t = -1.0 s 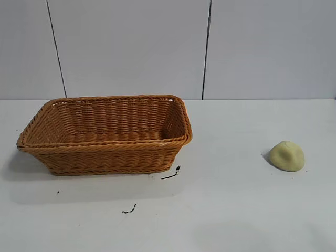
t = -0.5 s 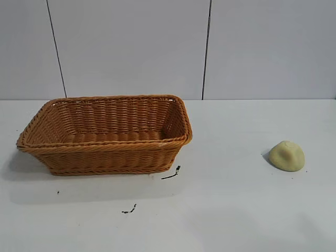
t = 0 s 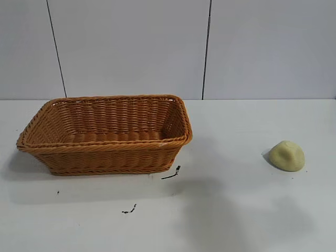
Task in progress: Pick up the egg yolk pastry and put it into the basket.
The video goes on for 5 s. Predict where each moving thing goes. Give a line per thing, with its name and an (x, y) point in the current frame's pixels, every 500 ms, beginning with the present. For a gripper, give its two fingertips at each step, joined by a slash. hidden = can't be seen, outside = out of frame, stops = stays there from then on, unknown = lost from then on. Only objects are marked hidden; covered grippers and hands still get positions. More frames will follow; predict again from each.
pale yellow egg yolk pastry: (287, 156) (287, 156) (287, 156) (287, 156) (288, 155) (288, 124) (259, 58) (164, 68) (125, 125) (123, 135) (123, 135)
black robot gripper: outside (296, 105)/(335, 102) (274, 148)/(324, 145) (270, 162)/(314, 159) (279, 160)/(303, 156) (283, 129)/(302, 119) (253, 63)/(274, 51) (159, 73)/(177, 60) (120, 129)/(138, 117) (103, 115)/(145, 102) (145, 64)/(189, 58)

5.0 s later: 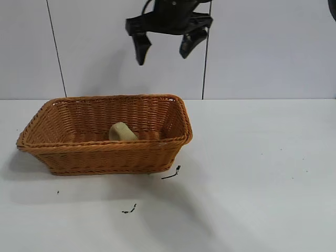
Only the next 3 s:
black robot gripper: (141, 65)/(184, 58) (195, 54)/(240, 50) (249, 44)/(296, 42) (289, 24)/(335, 23) outside outside outside

